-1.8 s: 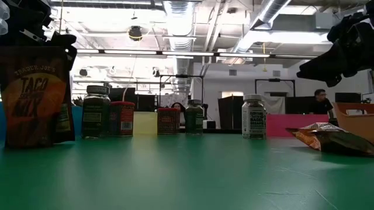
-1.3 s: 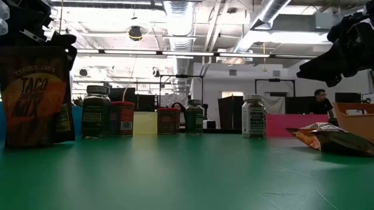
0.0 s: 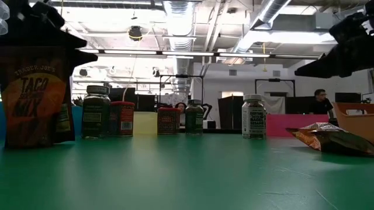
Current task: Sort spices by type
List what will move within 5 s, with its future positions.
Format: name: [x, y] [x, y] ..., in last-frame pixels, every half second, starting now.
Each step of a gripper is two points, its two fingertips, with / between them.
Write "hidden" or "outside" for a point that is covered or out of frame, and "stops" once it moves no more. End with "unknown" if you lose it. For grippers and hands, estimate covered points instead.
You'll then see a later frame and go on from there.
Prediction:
glass spice jar with dark green label: [96, 112] [96, 112] [96, 112] [96, 112] [96, 112] [96, 112] [96, 112] [96, 112] [98, 107] [100, 84] [95, 71]
robot's left gripper: [96, 57]/[87, 45] [107, 54]/[102, 42] [108, 75]/[107, 71] [115, 74]/[112, 70] [117, 78]/[116, 74] [111, 81]/[110, 77] [99, 88]/[96, 85] [102, 99]/[99, 97] [99, 115]/[96, 117] [103, 82]/[100, 79] [97, 67]/[101, 68]
robot's right gripper: [297, 72]/[294, 74] [295, 72]/[293, 72] [293, 59]/[293, 67] [292, 54]/[292, 64] [283, 55]/[284, 62] [268, 54]/[268, 60] [254, 57]/[255, 64] [247, 68]/[249, 73] stops

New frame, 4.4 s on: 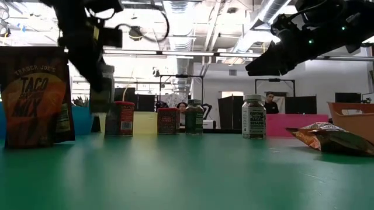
glass spice jar with dark green label: [102, 89] [92, 66] [109, 90] [119, 103] [121, 99] [131, 92] [137, 88] [144, 101] [143, 94] [145, 99] [146, 98]
robot's left gripper: [104, 91]/[101, 89] [92, 68]/[95, 69] [114, 89]/[120, 90] [116, 98]/[122, 99] [118, 98]/[126, 98] [127, 89]/[135, 90] [135, 90]/[139, 92] [142, 99]/[143, 101] [139, 96]/[140, 98] [142, 95]/[149, 97] [142, 96]/[151, 97]
robot's right gripper: [245, 69]/[248, 74] [245, 69]/[248, 74] [245, 68]/[247, 73] [245, 68]/[247, 73] [245, 57]/[245, 65] [248, 53]/[246, 61] [247, 52]/[245, 61] [246, 56]/[245, 63] [246, 56]/[245, 63] [247, 51]/[245, 59] [251, 38]/[246, 49]

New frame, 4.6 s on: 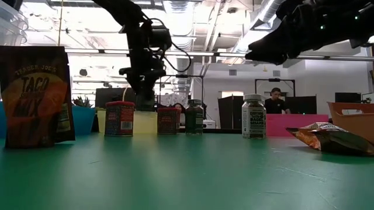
glass spice jar with dark green label: [146, 101] [146, 97] [146, 96] [145, 103] [144, 110] [144, 116] stops
robot's left gripper: [141, 97]/[148, 99] [142, 96]/[152, 97] [141, 97]/[152, 98] [138, 108]/[150, 109] [136, 112]/[151, 115] [140, 92]/[155, 94] [182, 81]/[196, 78] [189, 90]/[204, 87] [190, 99]/[205, 100] stops
robot's right gripper: [248, 48]/[245, 57] [252, 37]/[246, 48] [259, 30]/[249, 42] [271, 38]/[257, 49] [281, 31]/[263, 44] [277, 33]/[260, 46] [268, 48]/[256, 57] [270, 36]/[258, 46] stops

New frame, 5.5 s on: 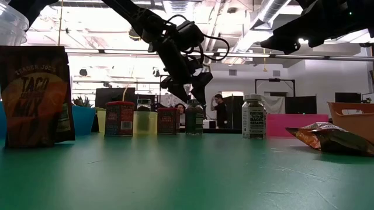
glass spice jar with green label: [194, 117] [195, 117] [195, 117] [192, 96] [162, 69] [130, 79] [127, 97] [128, 105] [129, 113] stops
robot's left gripper: [189, 103]/[203, 104] [190, 103]/[201, 104] [193, 105]/[201, 104] [189, 82]/[196, 80] [156, 54]/[164, 53] [128, 68]/[137, 70] [126, 84]/[136, 86] [120, 94]/[131, 96] [125, 103]/[135, 105] [123, 108]/[138, 111] [125, 89]/[142, 91]
robot's right gripper: [272, 35]/[260, 46] [272, 35]/[260, 46] [272, 35]/[260, 46] [272, 35]/[260, 46] [275, 32]/[262, 43] [278, 28]/[263, 40] [282, 22]/[265, 35] [282, 22]/[265, 35] [284, 21]/[266, 34] stops

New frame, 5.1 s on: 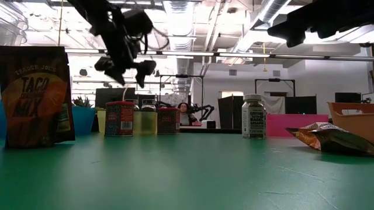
red spice tin with barcode: [119, 119] [119, 119] [119, 119] [119, 119] [119, 119] [115, 114] [117, 94] [106, 83] hidden hidden hidden
robot's left gripper: [128, 84]/[144, 86] [140, 82]/[146, 80] [134, 85]/[126, 87] [128, 97]/[112, 99] [123, 105]/[104, 106] [116, 111]/[104, 113] [117, 82]/[111, 82] [100, 72]/[95, 73] [61, 79]/[54, 81] [51, 100]/[36, 99] [48, 97]/[25, 96]
robot's right gripper: [285, 20]/[267, 33] [280, 35]/[264, 44] [277, 41]/[263, 50] [278, 41]/[263, 50] [278, 42]/[264, 51] [278, 42]/[264, 51] [277, 41]/[264, 50] stops

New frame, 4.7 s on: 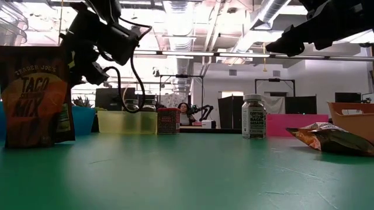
red smoked paprika tin: [168, 121] [168, 121] [168, 121] [168, 121] [168, 121] [168, 121] [168, 121] [167, 121] [167, 115] [133, 80] [89, 77]
robot's left gripper: [50, 99]/[34, 99] [50, 88]/[29, 88] [115, 87]/[114, 90] [154, 97]/[151, 103] [168, 98]/[165, 102] [175, 100]/[172, 104] [174, 107]/[170, 111] [170, 115]/[165, 118] [173, 109]/[169, 110] [134, 78]/[134, 73] [91, 73]/[89, 72]
robot's right gripper: [280, 40]/[265, 50] [279, 40]/[264, 50] [275, 47]/[262, 56] [270, 63]/[257, 69] [273, 64]/[258, 71] [273, 65]/[259, 72] [275, 64]/[260, 71] [274, 64]/[259, 71] [274, 64]/[259, 71] [275, 64]/[260, 72] [278, 62]/[262, 71]

